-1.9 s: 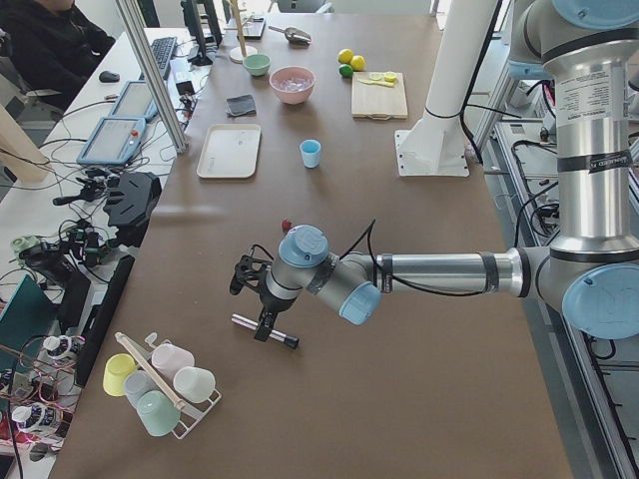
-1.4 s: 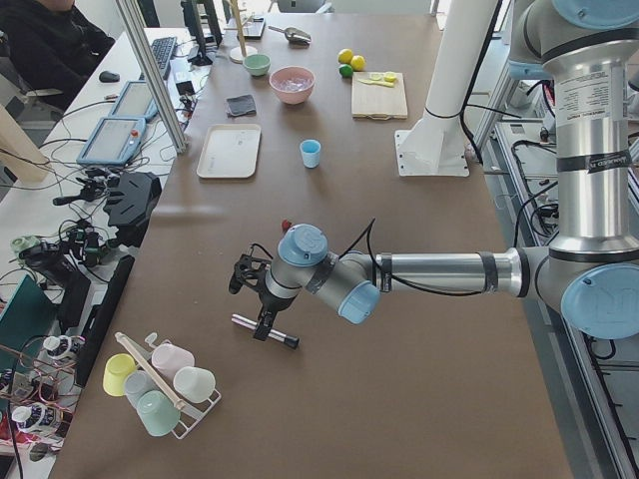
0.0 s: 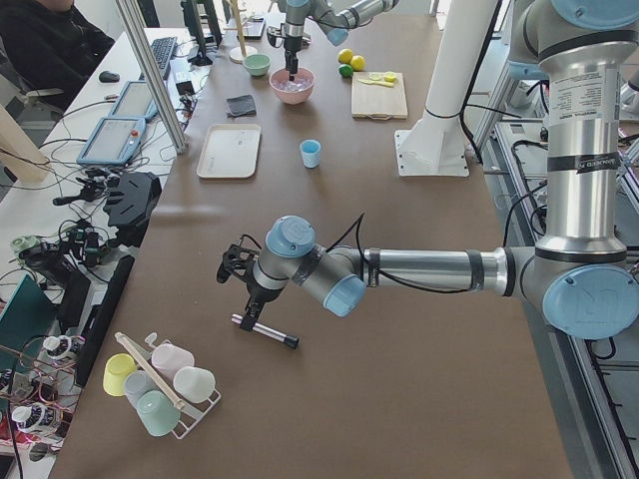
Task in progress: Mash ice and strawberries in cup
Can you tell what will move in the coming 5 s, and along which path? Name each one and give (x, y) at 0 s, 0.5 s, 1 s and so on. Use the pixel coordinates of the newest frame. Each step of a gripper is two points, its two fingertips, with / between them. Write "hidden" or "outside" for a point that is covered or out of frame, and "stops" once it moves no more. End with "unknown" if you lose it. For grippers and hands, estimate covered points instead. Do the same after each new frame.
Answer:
clear ice cube: (294, 87) (294, 87) (294, 87) (294, 87) (294, 87) (294, 87) (294, 90) (295, 99) (296, 108) hidden hidden
robot's left gripper: (244, 325)/(257, 294) (243, 325)/(256, 294) (242, 324)/(255, 294) (237, 325)/(250, 295) (235, 327)/(248, 297) (235, 329)/(248, 299) (234, 329)/(248, 299) (231, 336)/(245, 306) (228, 336)/(243, 305) (228, 329)/(242, 299) (235, 315)/(248, 285)
robot's right gripper: (290, 81)/(286, 71) (291, 85)/(287, 76) (290, 87)/(287, 79) (291, 89)/(289, 82) (291, 89)/(289, 84) (290, 89)/(289, 85) (289, 87)/(288, 85) (287, 83)/(286, 80) (293, 113)/(293, 110) (302, 137)/(302, 133) (304, 142)/(304, 138)

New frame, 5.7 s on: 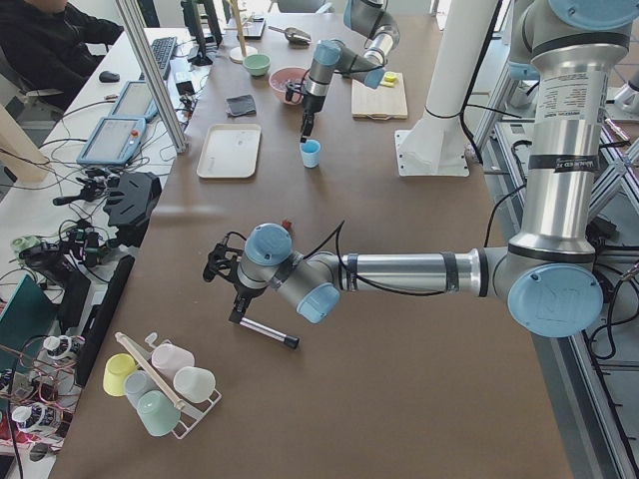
robot's right gripper: (296, 135)/(296, 125) (289, 93)/(283, 83) (292, 81)/(284, 72) (291, 80)/(286, 74) (294, 87)/(290, 81) (296, 88)/(291, 82) (297, 88)/(293, 83) (298, 90)/(295, 85) (299, 89)/(298, 87) (299, 83)/(298, 81) (293, 85)/(292, 83)

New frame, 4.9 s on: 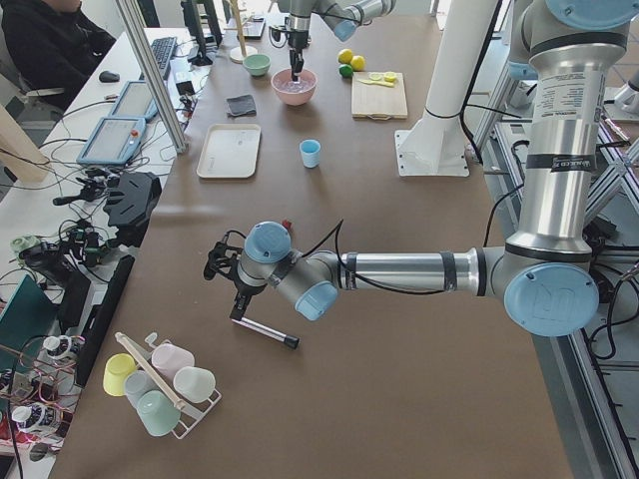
clear ice cube: (295, 80) (300, 103) (306, 125) (310, 142) hidden hidden hidden hidden hidden hidden hidden
robot's right gripper: (293, 81)/(292, 79) (297, 111)/(296, 108) (308, 139)/(308, 136) (306, 144)/(306, 141) (299, 143)/(299, 135) (292, 94)/(290, 83) (291, 83)/(287, 70) (288, 79)/(281, 66) (285, 83)/(279, 71) (287, 82)/(281, 72) (291, 86)/(286, 76)

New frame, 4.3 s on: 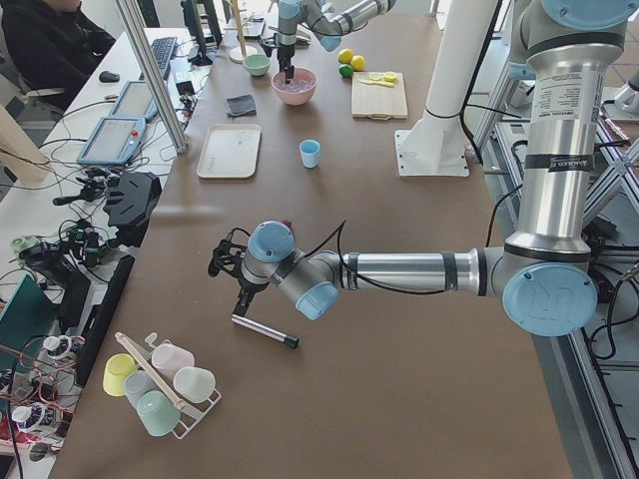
clear ice cube: (295, 87) (295, 87) (295, 87) (295, 87) (294, 84) (293, 81) (295, 86) (303, 112) (310, 134) hidden hidden
robot's left gripper: (240, 309)/(252, 279) (238, 310)/(251, 280) (236, 309)/(249, 280) (236, 306)/(248, 277) (238, 306)/(249, 277) (238, 306)/(249, 277) (238, 306)/(250, 277) (235, 304)/(247, 275) (234, 300)/(246, 272) (234, 298)/(246, 270) (232, 288)/(244, 260)
robot's right gripper: (285, 83)/(280, 72) (290, 85)/(284, 74) (292, 87)/(287, 78) (293, 87)/(288, 80) (292, 86)/(290, 82) (292, 86)/(290, 82) (294, 72)/(291, 69) (302, 102)/(300, 98) (308, 137)/(307, 133) (308, 146)/(307, 142) (308, 146)/(306, 139)

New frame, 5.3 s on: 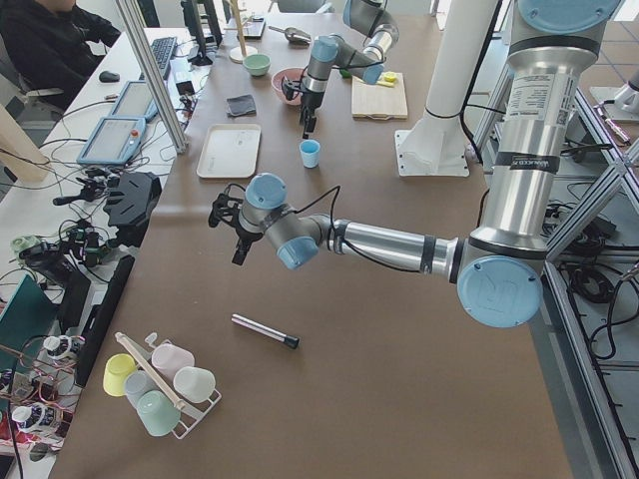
red strawberry: hidden hidden (287, 226) (287, 226) (286, 225) (286, 225) (286, 225) (292, 169) (300, 144) (308, 141) hidden
robot's left gripper: (238, 261)/(248, 234) (262, 223)/(270, 201) (281, 225)/(288, 204) (280, 229)/(287, 209) (281, 234)/(287, 215) (282, 233)/(286, 219) (284, 224)/(286, 217) (287, 169)/(289, 163) (297, 141)/(298, 135) (307, 143)/(308, 137) (307, 147)/(308, 141)
robot's right gripper: (303, 138)/(299, 126) (294, 81)/(289, 71) (305, 34)/(298, 27) (311, 28)/(303, 21) stops

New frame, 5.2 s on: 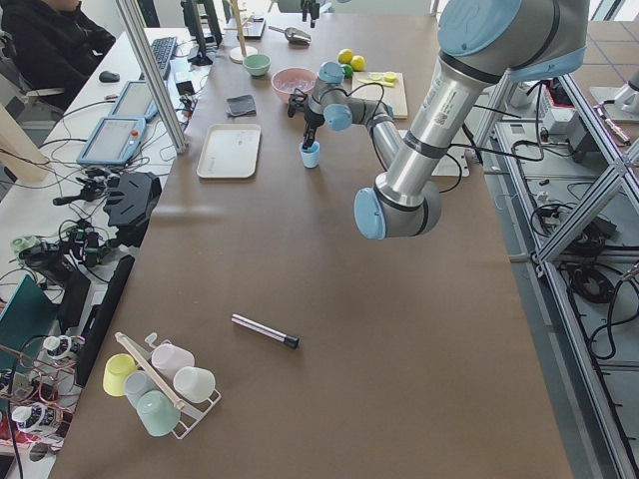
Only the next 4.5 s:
robot's left gripper: (304, 150)/(306, 139) (284, 157)/(285, 140) (241, 208)/(248, 187) (224, 274)/(236, 250) (234, 317)/(247, 291) (245, 330)/(258, 304) (250, 335)/(263, 310) (252, 338)/(263, 316) (255, 338)/(266, 318) (257, 328)/(262, 320)

